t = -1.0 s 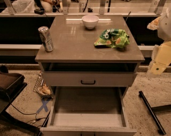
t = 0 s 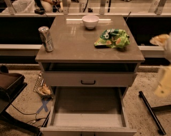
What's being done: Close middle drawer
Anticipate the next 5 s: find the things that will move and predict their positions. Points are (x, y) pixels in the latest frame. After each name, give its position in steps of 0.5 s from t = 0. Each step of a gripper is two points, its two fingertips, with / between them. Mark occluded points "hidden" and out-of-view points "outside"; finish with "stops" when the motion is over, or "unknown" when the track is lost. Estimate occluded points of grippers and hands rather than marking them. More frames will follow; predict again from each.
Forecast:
robot gripper: (150, 42)/(152, 39) (144, 77)/(145, 74) (137, 112)/(139, 109) (133, 135)/(135, 133) (133, 135)/(135, 134) outside outside outside outside outside outside

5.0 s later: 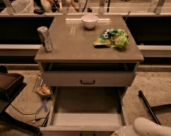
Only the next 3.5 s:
grey drawer with black handle: (88, 111) (88, 104) (88, 97) (88, 93) (88, 93) (88, 93) (88, 92) (87, 90)
robot gripper: outside (102, 129)/(101, 126) (101, 128)/(100, 125) (100, 125)/(99, 122) (101, 121)/(100, 119) (102, 117)/(101, 114) (103, 109)/(102, 107) (104, 106)/(104, 104)

